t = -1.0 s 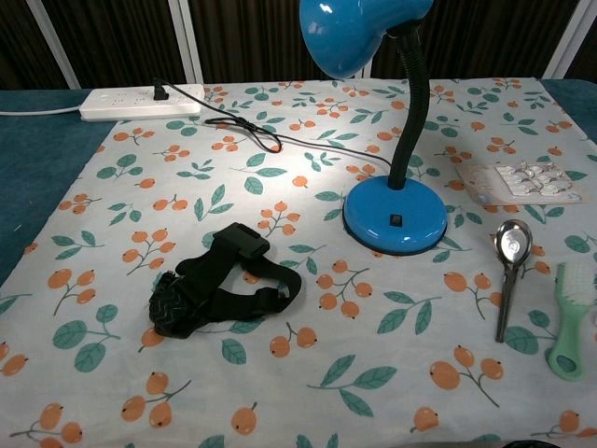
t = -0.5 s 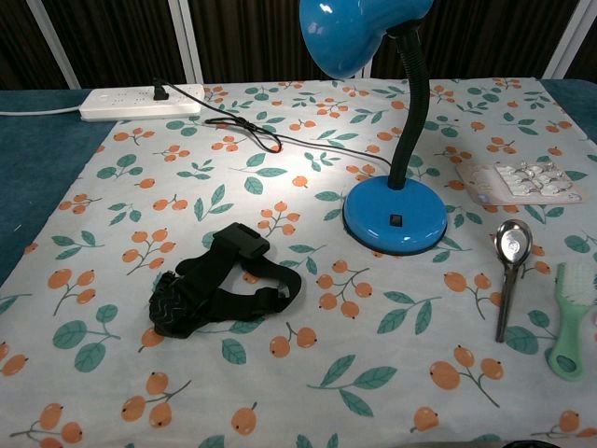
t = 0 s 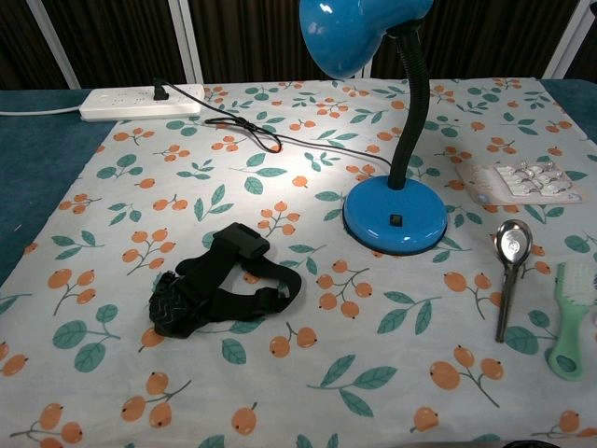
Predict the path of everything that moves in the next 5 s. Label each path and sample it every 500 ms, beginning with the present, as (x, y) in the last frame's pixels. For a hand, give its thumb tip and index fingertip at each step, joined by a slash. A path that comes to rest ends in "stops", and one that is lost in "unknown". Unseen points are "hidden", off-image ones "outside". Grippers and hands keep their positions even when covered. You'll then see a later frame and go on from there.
five-fingered robot hand: outside outside (554, 177)/(493, 88) (483, 266)/(408, 182) (461, 276)/(391, 200) (462, 287)/(394, 221) (462, 287)/(394, 221) (461, 289)/(394, 221) (460, 279)/(395, 211) (483, 222)/(432, 146) (577, 152)/(551, 60)

